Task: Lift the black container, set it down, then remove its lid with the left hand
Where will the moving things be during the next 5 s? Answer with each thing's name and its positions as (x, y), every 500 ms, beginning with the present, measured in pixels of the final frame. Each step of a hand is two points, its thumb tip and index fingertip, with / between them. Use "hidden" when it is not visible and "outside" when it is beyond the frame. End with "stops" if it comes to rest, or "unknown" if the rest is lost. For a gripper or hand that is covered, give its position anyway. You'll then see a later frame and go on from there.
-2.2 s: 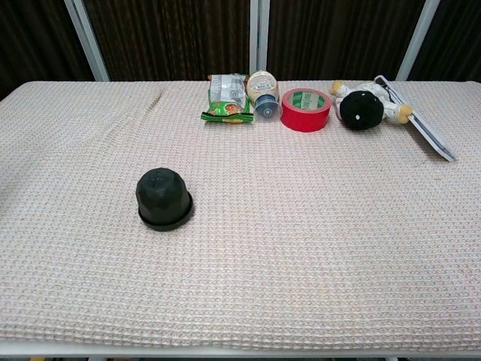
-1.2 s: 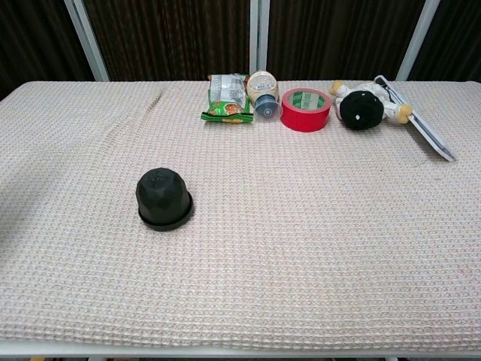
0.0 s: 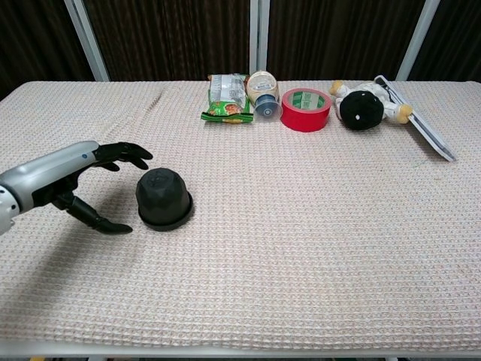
black dice cup lid: (162, 196) (162, 196) (163, 196) (163, 196) (164, 193) (164, 155) (171, 62) (165, 80) hidden (164, 123) (186, 120)
black dice cup base: (166, 209) (166, 209) (166, 209) (166, 209) (167, 206) (168, 169) (175, 73) (167, 90) hidden (165, 138) (189, 137)
left robot hand: (132, 229)/(152, 157) (155, 234)/(174, 165) (162, 235)/(181, 168) (165, 231)/(183, 167) (168, 227)/(185, 170) (170, 191)/(182, 136) (179, 93)/(186, 46) (168, 105)/(180, 68) outside (161, 158)/(181, 102) (182, 162)/(207, 93)

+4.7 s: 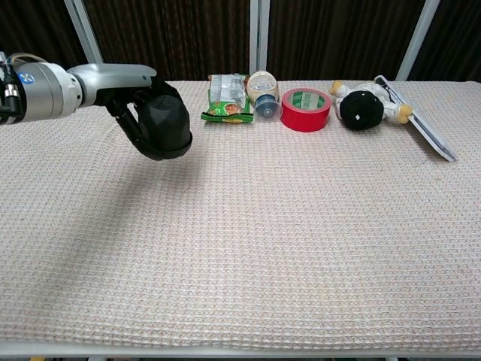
black dice cup lid: (164, 123) (200, 118) (150, 82) (194, 121) (146, 71) (196, 102) (158, 64) (155, 78) (153, 79) (138, 72) (168, 88)
black dice cup base: (165, 138) (205, 136) (153, 98) (198, 138) (150, 87) (200, 119) (162, 80) (160, 95) (157, 95) (141, 88) (174, 105)
left robot hand: (161, 158)/(181, 102) (197, 165)/(225, 88) (151, 121)/(166, 59) (192, 167)/(216, 91) (147, 109)/(160, 46) (195, 146)/(213, 74) (161, 102)/(170, 40) (158, 115)/(164, 54) (156, 115)/(162, 56) (142, 106)/(146, 50) (171, 129)/(181, 61)

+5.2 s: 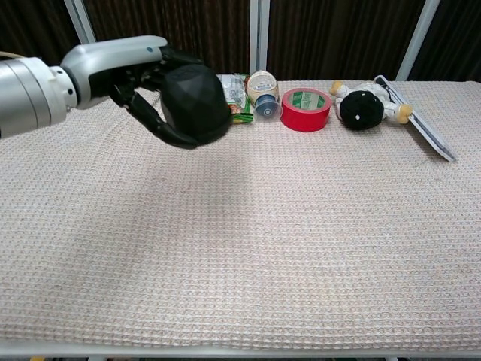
black dice cup lid: (195, 102) (114, 61) (164, 146) (174, 162) (180, 175) (179, 178) (181, 159) (150, 137) (131, 144) stops
black dice cup base: (201, 119) (120, 77) (168, 159) (177, 175) (182, 188) stops
left robot hand: (195, 147)/(210, 70) (125, 97)/(122, 35) (171, 182)/(181, 127) (179, 195)/(190, 133) (181, 206)/(197, 132) (173, 196)/(199, 127) (177, 173)/(202, 104) (152, 147)/(166, 80) (130, 142)/(142, 74) (128, 128)/(132, 52) outside

